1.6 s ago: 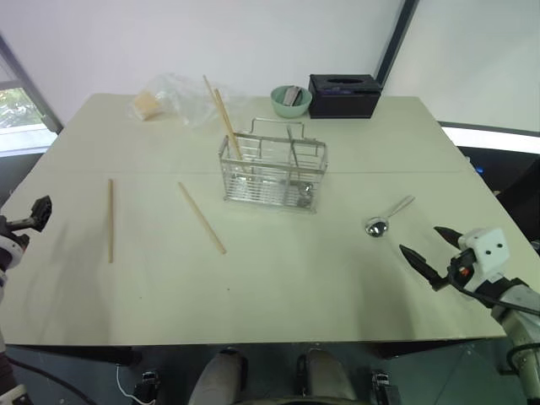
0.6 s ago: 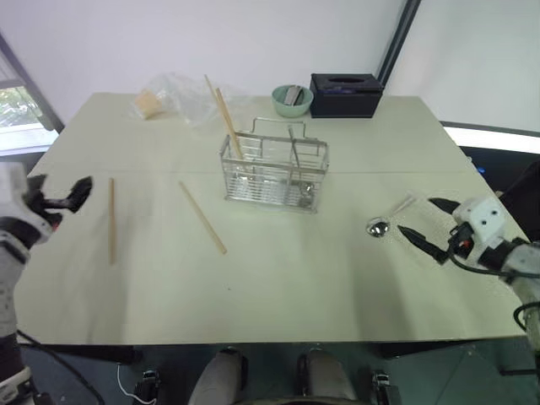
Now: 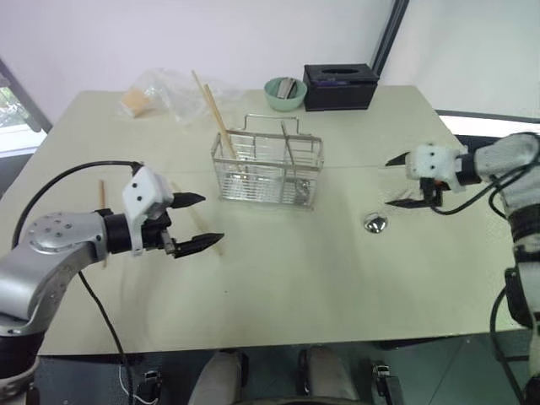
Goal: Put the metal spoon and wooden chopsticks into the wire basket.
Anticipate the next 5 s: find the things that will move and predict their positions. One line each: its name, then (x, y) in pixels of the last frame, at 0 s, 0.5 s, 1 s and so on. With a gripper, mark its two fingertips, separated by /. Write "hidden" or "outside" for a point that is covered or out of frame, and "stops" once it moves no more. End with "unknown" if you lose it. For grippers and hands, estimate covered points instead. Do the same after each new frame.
metal spoon: (386, 212) (383, 210) (381, 209) (380, 202) (368, 159) (337, 101) (303, 149) (309, 166) (310, 165) stops
left gripper: (206, 198)/(224, 235) (212, 196)/(232, 233) (217, 191)/(238, 228) (213, 173)/(237, 211) (204, 158)/(229, 194) (206, 146)/(232, 181) (203, 143)/(229, 177) (134, 135)/(170, 148) (83, 156)/(128, 157) (73, 187)/(120, 189) (81, 199)/(111, 199)
right gripper: (385, 165)/(385, 203) (374, 178)/(384, 209) (367, 192)/(383, 214) (373, 200)/(377, 205) (356, 153)/(358, 159) (339, 86)/(339, 93) (309, 118)/(300, 127) (323, 120)/(310, 148) (323, 144)/(315, 179) (320, 167)/(311, 200) (324, 167)/(314, 199)

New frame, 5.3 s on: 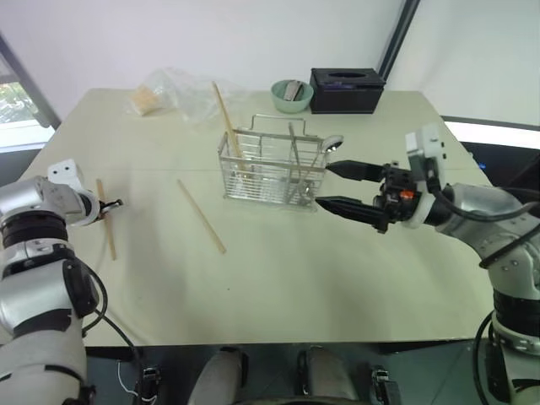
wooden chopstick: (106, 219) (102, 190) (96, 105) (165, 66) (227, 72) (242, 99) (246, 117) (246, 117) (248, 117) (251, 117) (254, 116)
wooden chopstick: (202, 216) (202, 216) (202, 216) (202, 216) (202, 216) (202, 216) (202, 216) (202, 216) (192, 195) (176, 160) (159, 125)
left gripper: (98, 208)/(105, 208) (92, 174)/(99, 174) (79, 81)/(87, 80) (146, 13)/(153, 11) (219, 45)/(225, 45) (227, 82)/(251, 83) (201, 100)/(238, 101) (154, 144)/(194, 141) (146, 147)/(178, 144) (137, 119)/(158, 117) (128, 92)/(137, 91)
right gripper: (325, 166)/(315, 199) (326, 169)/(316, 201) (329, 161)/(317, 194) (352, 138)/(333, 168) (370, 128)/(345, 155) (371, 123)/(345, 149) (358, 125)/(334, 151) (340, 133)/(319, 160) (333, 140)/(314, 169) (334, 148)/(315, 177) (334, 155)/(316, 186)

